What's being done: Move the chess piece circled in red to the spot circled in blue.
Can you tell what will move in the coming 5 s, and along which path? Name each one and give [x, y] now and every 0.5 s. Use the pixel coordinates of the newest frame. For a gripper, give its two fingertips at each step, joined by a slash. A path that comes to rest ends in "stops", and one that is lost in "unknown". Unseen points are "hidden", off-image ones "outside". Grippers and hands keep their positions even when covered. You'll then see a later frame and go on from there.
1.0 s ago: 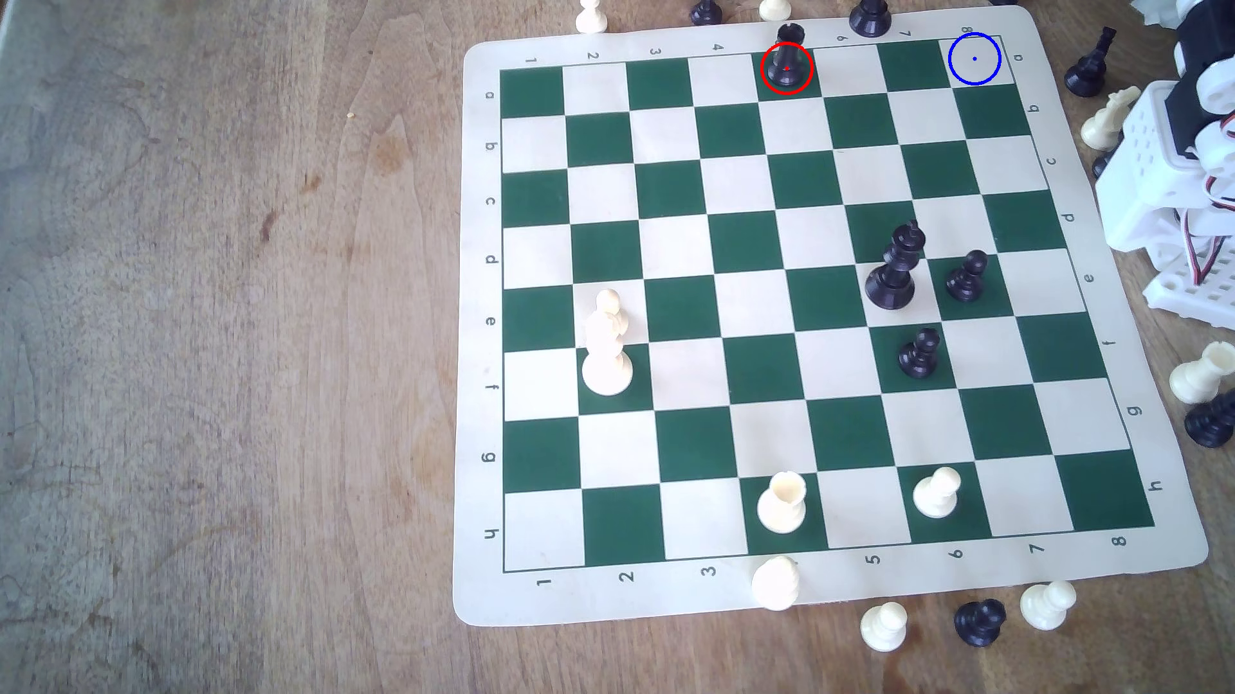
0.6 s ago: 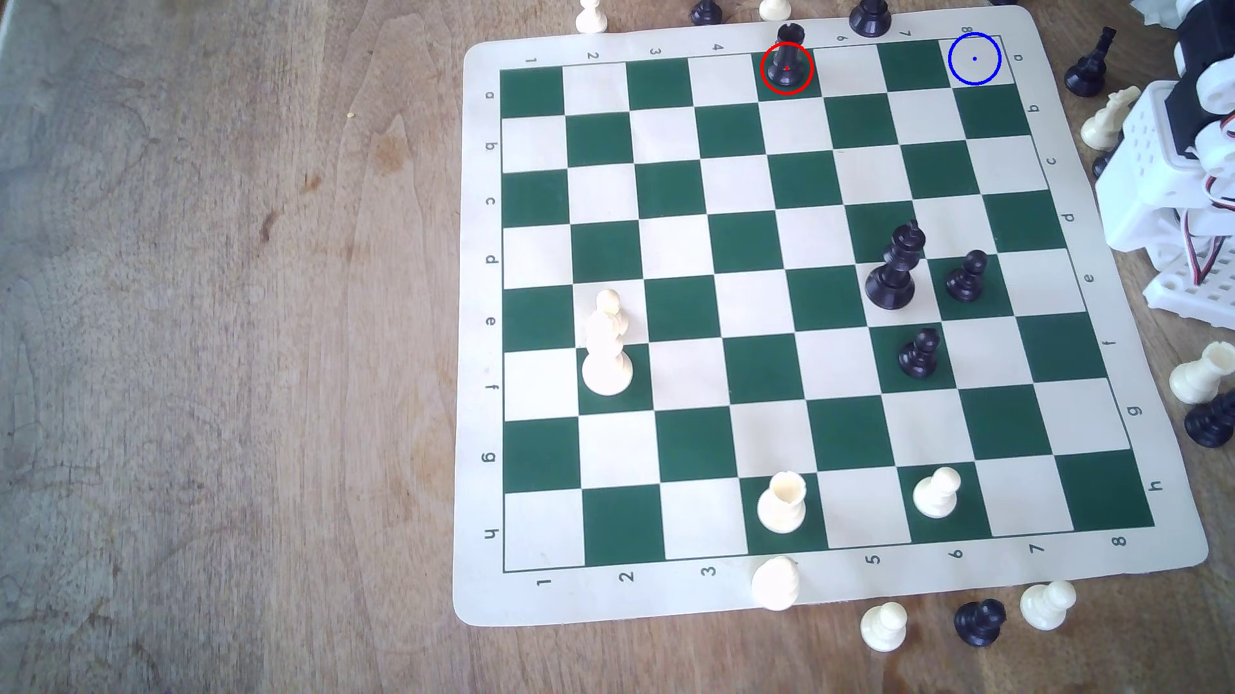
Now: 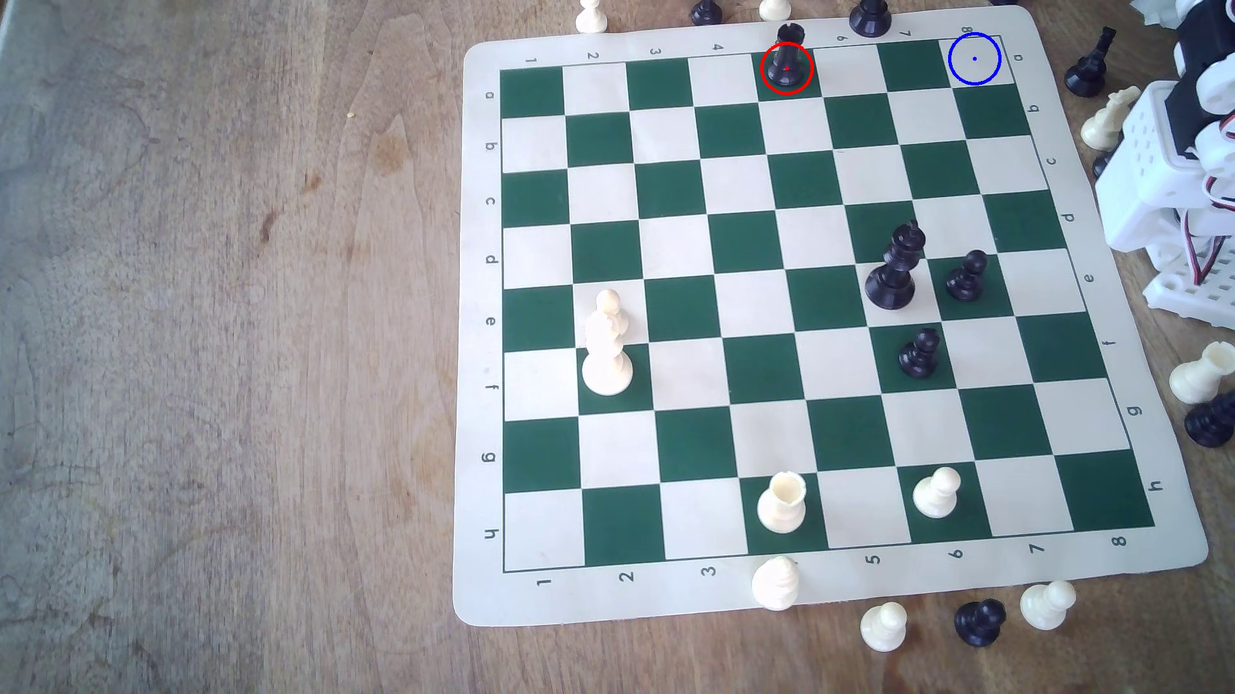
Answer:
black rook: [787, 58] [787, 58] [787, 58] [787, 58] [787, 58] [787, 58] [787, 58] [787, 58] [788, 58] [794, 53] [832, 17]
white robot gripper: outside [1038, 19]/[1029, 8] outside [834, 21]/[826, 8] outside [772, 32]/[790, 17] [775, 54]/[796, 36] [773, 72]/[796, 50] [774, 64]/[794, 47] [778, 56]/[793, 44] outside

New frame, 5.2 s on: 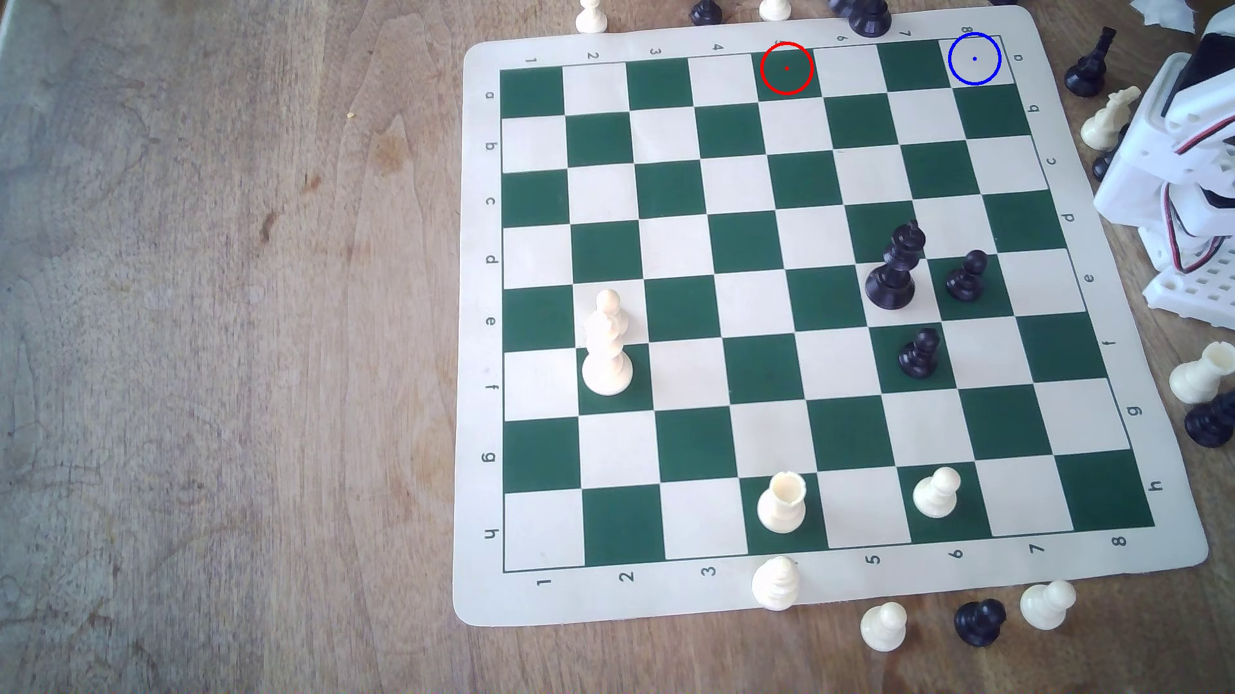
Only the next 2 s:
black rook: [847, 2] hidden [987, 38] stops

